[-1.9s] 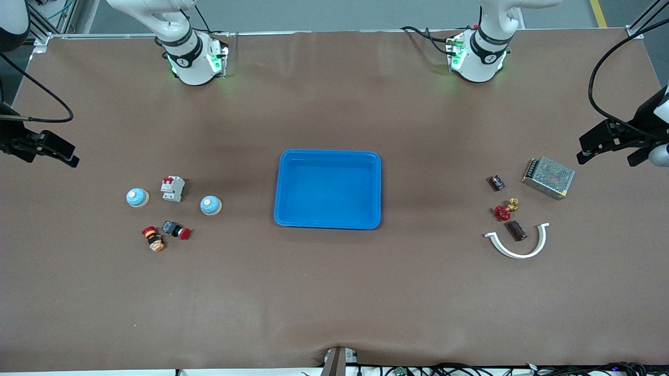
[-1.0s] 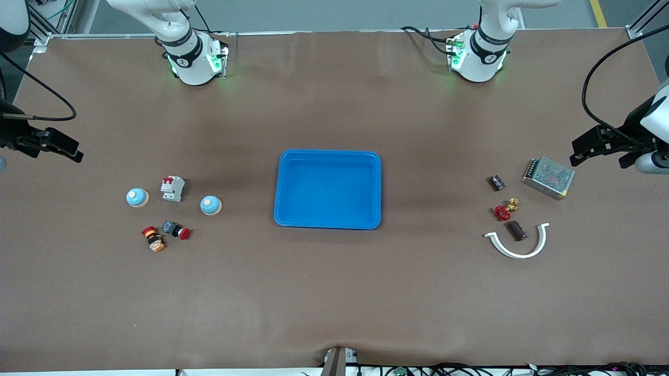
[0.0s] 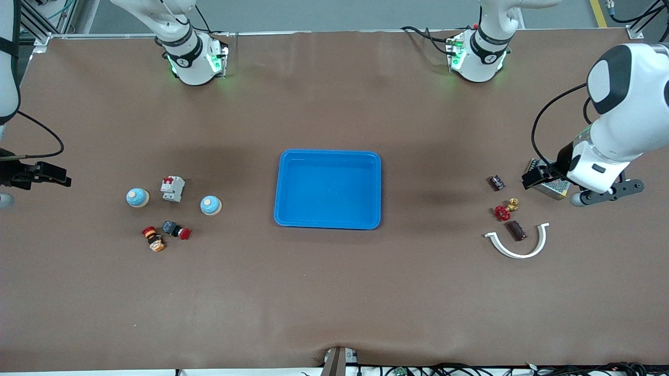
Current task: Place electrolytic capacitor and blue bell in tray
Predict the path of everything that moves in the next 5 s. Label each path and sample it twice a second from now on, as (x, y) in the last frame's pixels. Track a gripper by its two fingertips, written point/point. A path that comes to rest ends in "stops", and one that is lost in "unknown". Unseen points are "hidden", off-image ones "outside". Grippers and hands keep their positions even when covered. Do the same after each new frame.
robot's left gripper: (526, 186)/(559, 177) (509, 193)/(538, 182) (500, 194)/(526, 183) (490, 190)/(514, 180) (490, 190)/(513, 179) (491, 191)/(513, 180) (490, 191)/(512, 180) (489, 188)/(511, 177) (488, 187)/(510, 177) (494, 184)/(503, 181) (493, 186)/(502, 182)
robot's right gripper: (32, 186)/(69, 183) (57, 191)/(91, 185) (75, 193)/(107, 185) (98, 192)/(126, 183) (103, 195)/(130, 187) (115, 196)/(141, 188) (124, 201)/(150, 193) stops

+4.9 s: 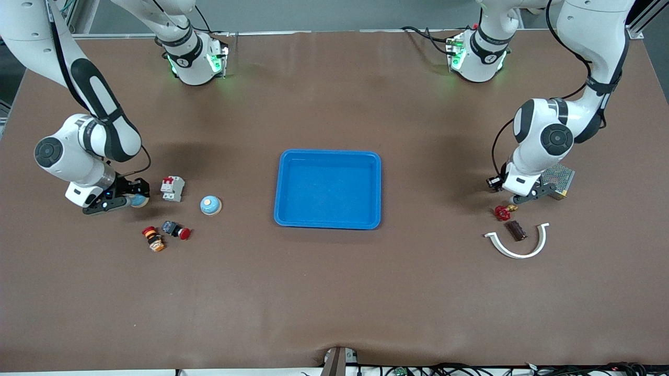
blue bell: (137, 197) (137, 197) (133, 197) (166, 193) (200, 188) (236, 189) (265, 192) (284, 192) (295, 186) (301, 182) (307, 177)
black electrolytic capacitor: (494, 184) (475, 185) (454, 185) (411, 171) (368, 157) (360, 162) (363, 171) stops
robot's left gripper: (494, 186)/(502, 183) (476, 184)/(484, 178) (451, 183)/(454, 174) (403, 168)/(404, 158) (359, 153)/(358, 144) (357, 164)/(357, 155) (363, 172)/(363, 164) (364, 176)/(364, 167) (364, 183)/(365, 166) (364, 191)/(364, 166) (371, 195)/(372, 170)
robot's right gripper: (127, 200)/(147, 195) (128, 200)/(146, 196) (122, 199)/(140, 194) (114, 196)/(135, 194) (185, 185)/(207, 190) (231, 183)/(251, 190) (257, 187)/(276, 194) (277, 187)/(295, 193) (288, 182)/(305, 188) (296, 172)/(313, 178) (301, 167)/(318, 172)

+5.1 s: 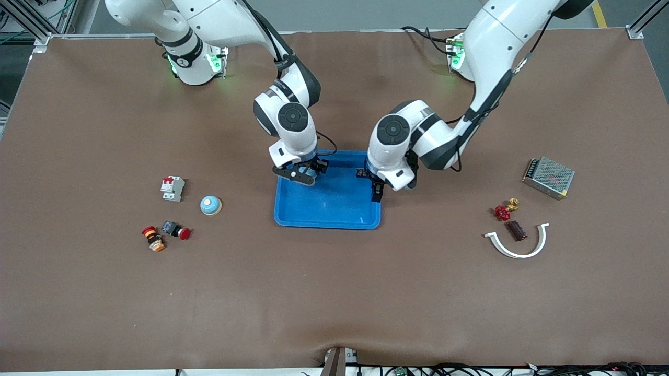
robot's left gripper: (375, 196)/(377, 170) (398, 205)/(405, 179) (425, 215)/(436, 190) (438, 218)/(454, 195) (444, 226)/(463, 206) (459, 230)/(480, 211) (481, 233)/(503, 216) (498, 233)/(521, 218) (508, 235)/(530, 220) stops
robot's right gripper: (301, 167)/(318, 172) (297, 170)/(322, 177) (285, 173)/(313, 176) (243, 188)/(274, 186) (224, 195)/(253, 190) (192, 207)/(221, 198) (182, 208)/(211, 200) (189, 209)/(217, 203) stops

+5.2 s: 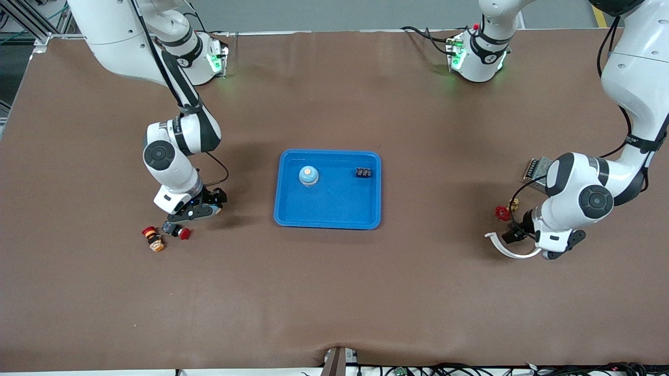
blue bell: (211, 206) (211, 206) (211, 206) (211, 206) (211, 206) (211, 206) (211, 206) (212, 206) (229, 205) (265, 202) (291, 203)
dark brown electrolytic capacitor: (516, 231) (516, 231) (518, 232) (519, 235) (511, 240) (480, 236) (443, 228) (413, 217) (387, 205) (366, 195) (361, 195)
robot's left gripper: (507, 236)/(528, 221) (508, 236)/(529, 221) (512, 232)/(521, 226) (518, 235)/(524, 230) (507, 240)/(510, 232) (478, 237)/(479, 228) (437, 227)/(438, 218) (410, 216)/(411, 207) (381, 203)/(381, 195) (364, 196)/(365, 188) (360, 196)/(360, 188)
robot's right gripper: (193, 211)/(220, 206) (194, 211)/(221, 206) (198, 211)/(225, 205) (194, 212)/(220, 206) (194, 211)/(221, 206) (195, 211)/(222, 206) (201, 211)/(219, 207) (201, 211)/(220, 207) (215, 207)/(235, 203) (255, 201)/(275, 202) (280, 203)/(299, 206)

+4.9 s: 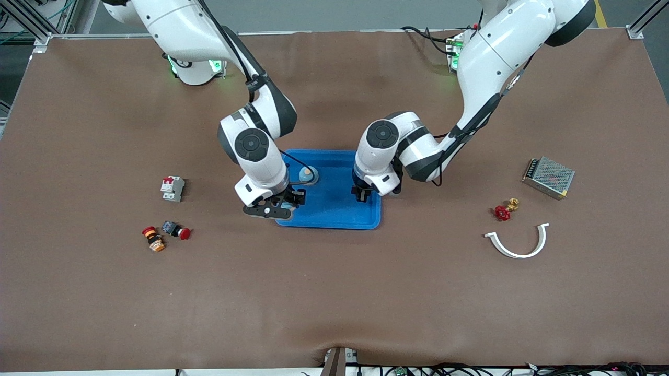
blue bell: (289, 204) (301, 200) stops
robot's left gripper: (359, 195)/(360, 187) (360, 201)/(361, 193) (360, 206)/(362, 192) (362, 215)/(364, 190) (366, 217)/(368, 191) (374, 221)/(377, 193) (390, 229)/(394, 200) (413, 239)/(420, 210) (443, 250)/(454, 222) (477, 252)/(497, 230) (527, 249)/(558, 240)
robot's right gripper: (277, 203)/(297, 205) (291, 200)/(310, 202) (295, 198)/(314, 200) (296, 199)/(314, 201) (291, 197)/(318, 200) (278, 169)/(308, 172) (233, 129)/(267, 128) (125, 129)/(163, 127) (68, 135)/(107, 134) (45, 146)/(84, 148) (46, 152)/(85, 154)

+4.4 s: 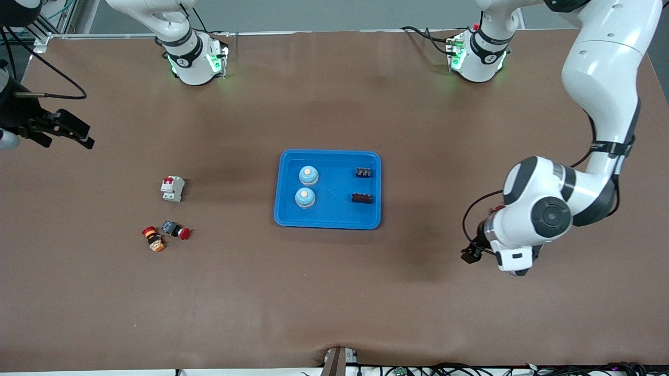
robot's left gripper: (466, 252)/(483, 227) (508, 250)/(537, 239) (544, 243)/(577, 236) (558, 235)/(595, 229) (548, 222)/(585, 216) (563, 200)/(604, 196) (569, 177)/(611, 173) (592, 158)/(638, 157) (601, 167)/(648, 165) (593, 172)/(639, 170) (586, 172)/(631, 170)

